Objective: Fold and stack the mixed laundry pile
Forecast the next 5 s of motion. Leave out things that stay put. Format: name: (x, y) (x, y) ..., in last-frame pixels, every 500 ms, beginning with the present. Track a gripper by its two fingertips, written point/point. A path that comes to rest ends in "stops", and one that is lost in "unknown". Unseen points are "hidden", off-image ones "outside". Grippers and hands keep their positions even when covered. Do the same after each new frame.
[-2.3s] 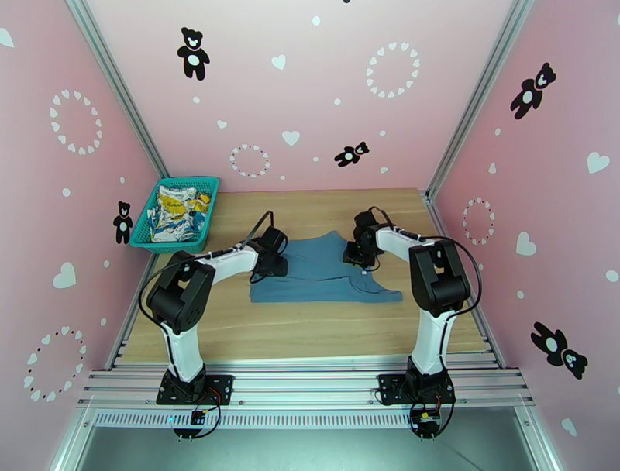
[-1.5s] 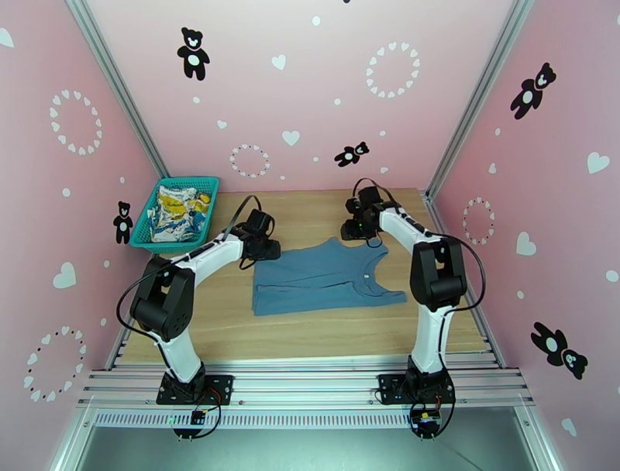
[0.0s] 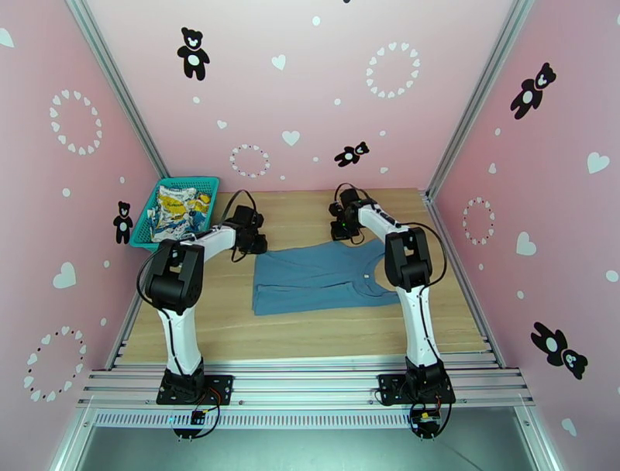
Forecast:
left gripper: (263, 254)/(263, 250) (260, 254)/(261, 252) (257, 264)/(258, 261) (255, 277)/(256, 271) (263, 258)/(262, 248) (270, 249)/(272, 241) (268, 249)/(270, 244) (264, 249)/(265, 247) (265, 262)/(266, 260) (265, 274)/(266, 272) (265, 281)/(266, 277)
right gripper: (335, 240)/(334, 236) (338, 239)/(337, 237) (344, 249)/(343, 247) (346, 264)/(345, 262) stops

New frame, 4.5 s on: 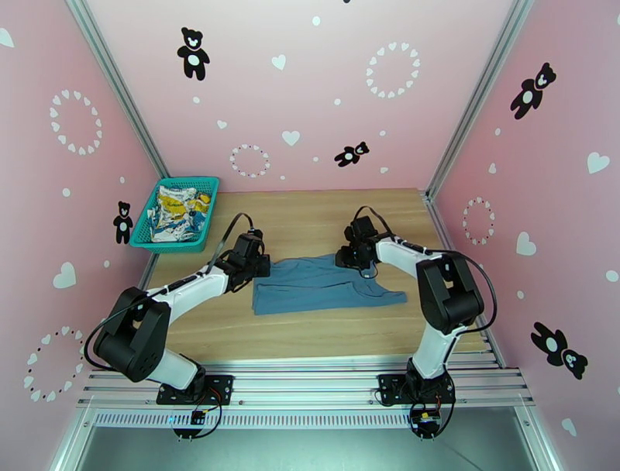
left gripper: (265, 274)/(266, 272) (265, 281)/(266, 277) (265, 288)/(266, 282) (270, 280)/(270, 274) (274, 276)/(274, 272) (270, 285)/(271, 281) (279, 281)/(279, 277) (289, 275)/(290, 272) (293, 279)/(294, 276) stops
right gripper: (339, 265)/(338, 263) (343, 266)/(342, 264) (347, 268)/(346, 266) (348, 268)/(347, 266) (349, 269)/(348, 267) (352, 278)/(351, 274) (364, 267)/(364, 261) (374, 252)/(375, 245) (372, 246)/(373, 242) (375, 248)/(376, 244) (378, 251)/(379, 248)

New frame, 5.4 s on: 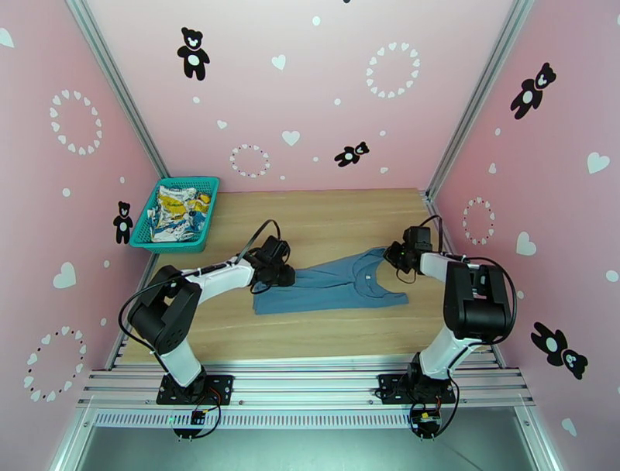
blue tank top: (329, 286) (329, 286) (329, 286) (330, 286) (330, 286) (330, 286) (326, 283) (320, 276) (316, 267) (314, 265) (318, 273)
left gripper: (291, 283)/(292, 280) (290, 286)/(291, 283) (289, 287)/(290, 284) (289, 288)/(290, 285) (288, 288)/(289, 285) (288, 280)/(289, 277) (281, 287)/(282, 285) (283, 294)/(284, 292) (297, 292)/(298, 290) (297, 298)/(298, 295) (303, 316)/(304, 313)
right gripper: (384, 257)/(385, 254) (390, 250)/(392, 243) (386, 248)/(390, 242) (384, 252)/(386, 248) (387, 256)/(389, 252) (372, 271)/(373, 265) (352, 277)/(352, 272) (344, 262)/(344, 258) (339, 239)/(339, 235) (336, 237)/(336, 233) (337, 244)/(337, 240)

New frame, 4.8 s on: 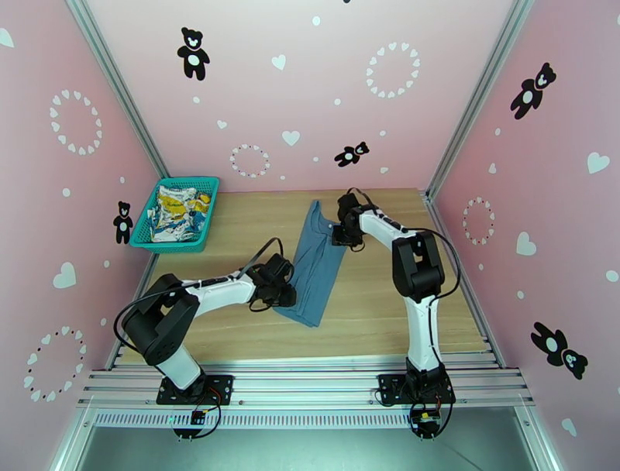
blue tank top: (313, 266) (321, 278) stops
left gripper: (292, 303)/(293, 300) (307, 315)/(308, 312) (303, 305)/(304, 302) (300, 304)/(300, 302) (298, 306)/(299, 303) (298, 307)/(299, 304) (297, 307)/(298, 305) (298, 308)/(299, 305) (298, 308)/(299, 305) (298, 312)/(299, 308) (298, 316)/(299, 311)
right gripper: (335, 244)/(335, 240) (342, 232)/(342, 228) (347, 217)/(346, 211) (343, 218)/(343, 213) (340, 218)/(340, 214) (335, 219)/(335, 216) (333, 217)/(333, 214) (329, 218)/(329, 215) (327, 220)/(327, 216) (330, 221)/(330, 217) (333, 222)/(333, 217)

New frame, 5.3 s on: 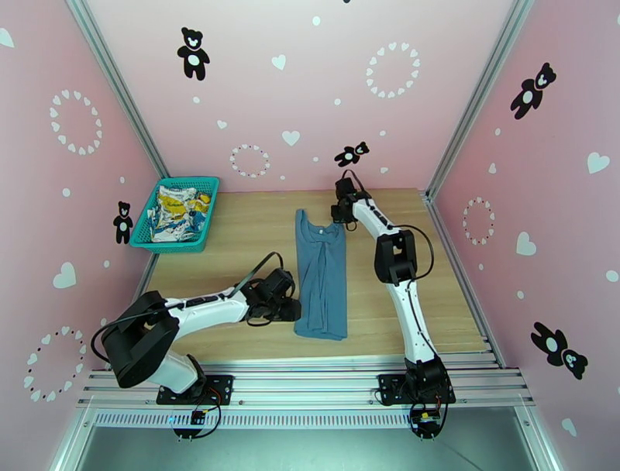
blue tank top: (322, 278) (322, 278) (322, 278) (321, 277) (321, 272) (321, 256) stops
left gripper: (297, 318)/(298, 313) (301, 329)/(302, 320) (303, 331)/(304, 324) (301, 330)/(302, 327) (300, 325)/(301, 322) (301, 291)/(302, 288) (305, 260)/(306, 257) (305, 249)/(305, 242) (300, 255)/(300, 246) (299, 279)/(300, 271) (304, 287)/(305, 283)
right gripper: (335, 222)/(334, 217) (340, 257)/(340, 250) (345, 316)/(345, 307) (339, 329)/(338, 323) (341, 317)/(340, 314) (347, 289)/(346, 286) (344, 264)/(343, 261) (343, 256)/(343, 250) (339, 255)/(339, 247) (334, 264)/(334, 258) (335, 271)/(335, 268)

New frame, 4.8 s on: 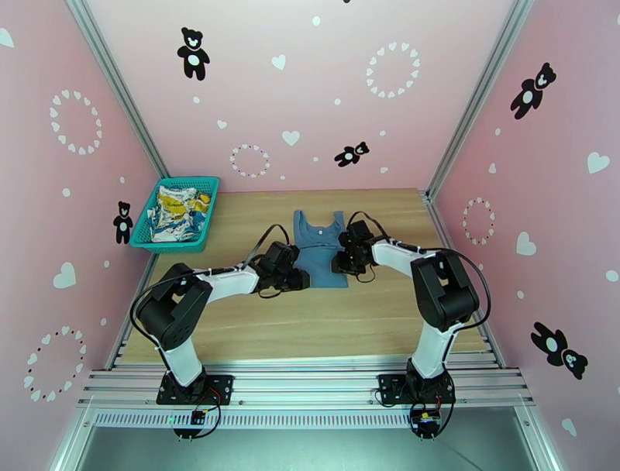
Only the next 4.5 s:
left gripper: (306, 287)/(307, 280) (298, 291)/(299, 286) (291, 296)/(292, 289) (300, 294)/(298, 285) (307, 293)/(303, 286) (306, 290)/(305, 287) (304, 297)/(304, 294) (305, 277)/(305, 274) (301, 261)/(302, 257) (297, 246)/(299, 239)
right gripper: (334, 271)/(334, 267) (335, 271)/(335, 268) (336, 272)/(337, 268) (345, 276)/(346, 268) (347, 287)/(348, 280) (345, 285)/(346, 282) (352, 291)/(353, 288) (360, 273)/(360, 270) (352, 252)/(352, 249) (343, 230)/(343, 227)

